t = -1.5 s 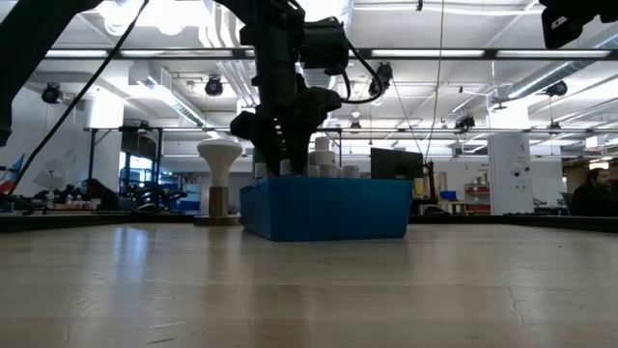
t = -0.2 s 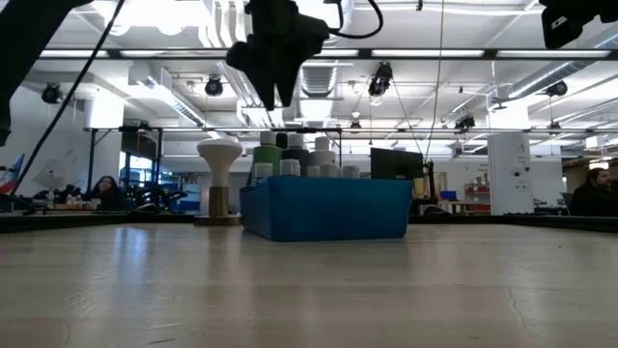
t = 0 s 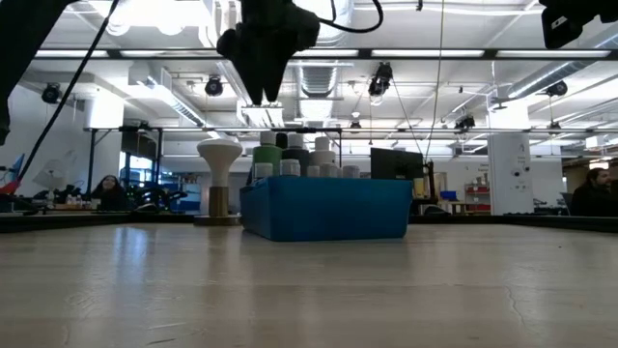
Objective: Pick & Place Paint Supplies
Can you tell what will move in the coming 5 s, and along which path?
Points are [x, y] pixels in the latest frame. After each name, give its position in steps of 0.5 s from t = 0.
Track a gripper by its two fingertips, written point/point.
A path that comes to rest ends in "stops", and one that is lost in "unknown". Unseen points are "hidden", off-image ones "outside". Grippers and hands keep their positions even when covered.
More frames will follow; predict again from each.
robot's left gripper: [257, 105]/[272, 103] [256, 97]/[269, 96] [259, 97]/[271, 97] [260, 98]/[272, 99] [260, 98]/[273, 99] [260, 98]/[272, 99] [251, 94]/[260, 94] [148, 48]/[158, 38] [42, 44]/[29, 31] outside outside

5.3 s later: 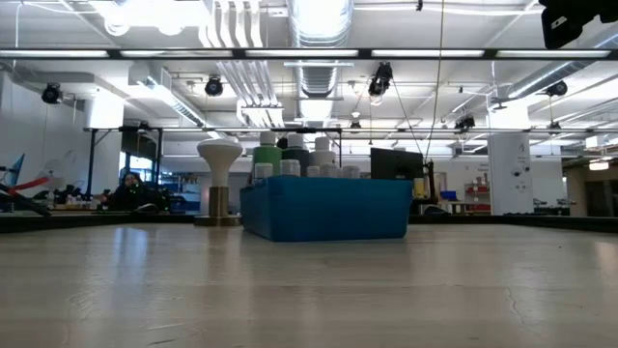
dark paint bottle with white cap: hidden hidden hidden hidden hidden hidden hidden hidden hidden [126, 95] [236, 105]
robot's left gripper: outside outside outside outside outside outside outside outside outside [126, 72]/[102, 59] [242, 72]/[232, 65]

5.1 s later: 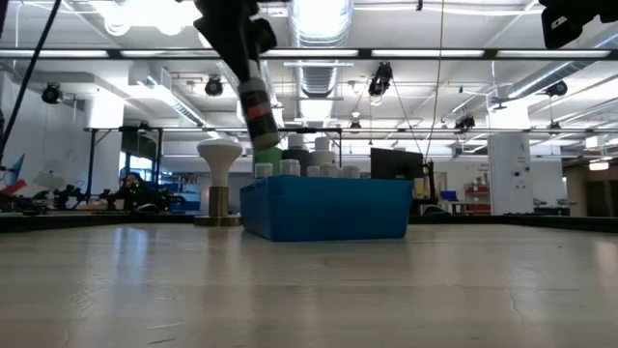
dark paint bottle with white cap: [258, 107] [307, 142] [312, 166] [311, 189] [307, 191] stops
robot's left gripper: [251, 82]/[242, 76] [306, 116]/[299, 112] [311, 141]/[306, 139] [313, 164]/[307, 163] [307, 168]/[301, 166] [308, 168]/[302, 165] [310, 167]/[303, 164] [310, 168]/[303, 164] [306, 168]/[299, 164] stops

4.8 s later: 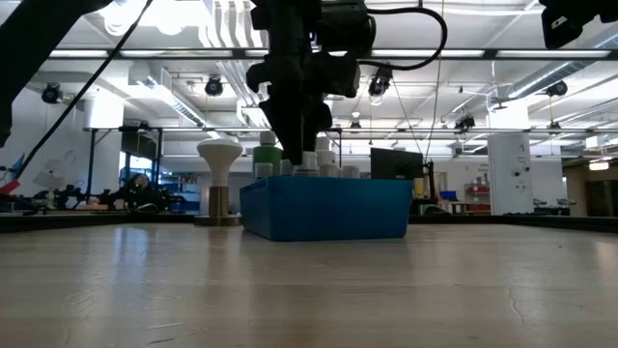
robot's left gripper: [306, 169]/[295, 163] [319, 144]/[310, 137] outside outside outside [215, 51]/[216, 49] [210, 72]/[211, 70] [210, 82]/[211, 79] stops
robot's right gripper: [540, 1]/[540, 1] [540, 1]/[540, 1] [540, 1]/[540, 1] [540, 1]/[540, 1] [540, 1]/[540, 1] [537, 1]/[537, 1] outside outside [528, 9]/[527, 9] stops

